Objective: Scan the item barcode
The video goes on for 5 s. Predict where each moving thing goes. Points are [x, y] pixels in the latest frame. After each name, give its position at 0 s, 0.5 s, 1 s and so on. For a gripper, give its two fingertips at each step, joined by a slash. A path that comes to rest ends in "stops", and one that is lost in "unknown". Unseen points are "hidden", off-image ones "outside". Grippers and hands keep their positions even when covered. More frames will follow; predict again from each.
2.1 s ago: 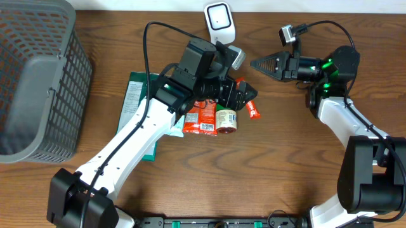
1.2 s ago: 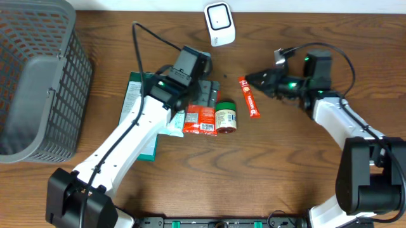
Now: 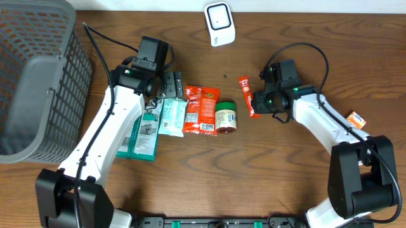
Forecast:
red stick sachet: [249, 97] [249, 97] [249, 98] [250, 97] [256, 72] [250, 74] [241, 75] [231, 47] [221, 8] [219, 16] [224, 24]
robot's right gripper: [252, 104]/[265, 103] [251, 106]/[263, 104] [245, 108]/[256, 105] [252, 108]/[252, 108] [259, 87]/[259, 87] [252, 87]/[252, 87] [242, 89]/[242, 89] [239, 55]/[239, 55] [221, 11]/[221, 11] [221, 30]/[221, 30] [224, 35]/[224, 35]

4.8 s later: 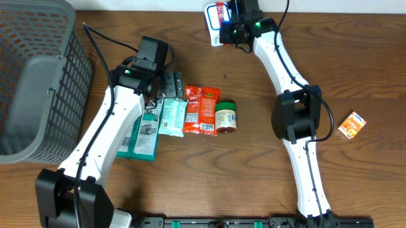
red stick sachet: [223, 23] [224, 25] [225, 58] [227, 70] [235, 72] [242, 74] [275, 71] [325, 86] [341, 106] [341, 111] hidden
robot's right gripper: [223, 34]/[223, 34] [224, 36]/[224, 36] [238, 29]/[238, 29] [246, 49]/[265, 47] [224, 64]/[237, 59] [233, 75]/[233, 75] [279, 71]/[279, 71] [327, 93]/[327, 93] [337, 114]/[342, 116] [339, 103]/[349, 106] [262, 85]/[278, 88]

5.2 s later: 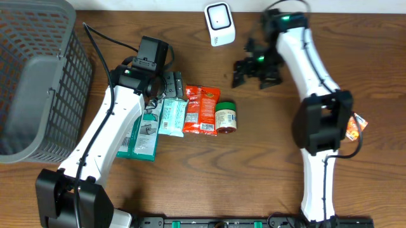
small jar with green lid: [226, 117] [226, 117] [226, 117] [226, 117] [225, 118] [228, 115] [241, 100] hidden hidden hidden hidden
robot's right gripper: [233, 86]/[258, 88] [209, 95]/[238, 95] [212, 109]/[240, 109] [212, 112]/[238, 113] [213, 113]/[234, 114] [216, 113]/[232, 114] [230, 93]/[249, 93] [247, 78]/[268, 79] [245, 89]/[264, 92] [245, 93]/[262, 95] [240, 94]/[265, 96]

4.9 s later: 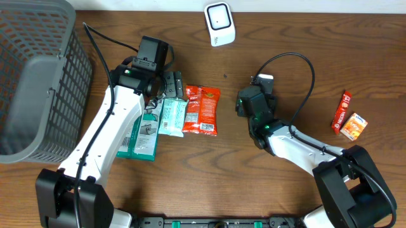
small jar with green lid: hidden hidden hidden [253, 108] [253, 108] [253, 108] [252, 108] [251, 106] [250, 104] [251, 99] [254, 90]
robot's right gripper: [243, 93]/[264, 96] [243, 94]/[272, 96] [257, 96]/[289, 97] [241, 99]/[270, 99] [243, 98]/[268, 97] [237, 108]/[262, 106] [242, 109]/[260, 107] [242, 105]/[258, 103] [240, 104]/[260, 103] [242, 104]/[258, 103] [245, 97]/[262, 97]

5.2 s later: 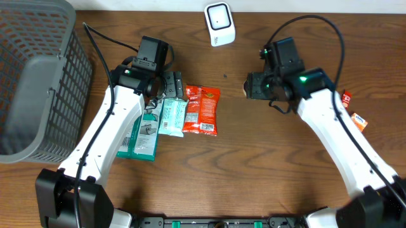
small jar with green lid: [255, 87] [254, 103] [253, 112] [254, 113] [254, 113] [254, 113] [254, 113] [254, 113] [254, 113] [253, 100] hidden
robot's right gripper: [247, 87]/[265, 88] [246, 101]/[263, 107] [246, 105]/[265, 113] [244, 108]/[273, 114] [249, 100]/[280, 101] [245, 102]/[270, 100] [241, 112]/[266, 108] [241, 117]/[265, 112] [244, 115]/[262, 112] [243, 105]/[261, 102] [240, 53]/[261, 50]

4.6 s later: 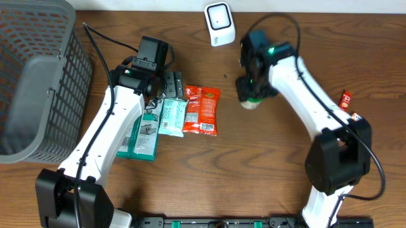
small jar with green lid: [252, 97] hidden hidden hidden [218, 10] [218, 7] [217, 7] hidden [287, 75] [300, 101] [318, 114]
robot's right gripper: [241, 96]/[260, 93] [238, 45]/[259, 41] [223, 11]/[243, 8] [211, 4]/[228, 2] [211, 1]/outside outside outside [222, 6]/[240, 4] [272, 67]/[293, 67] [290, 103]/[310, 105] [314, 114]/[333, 120]

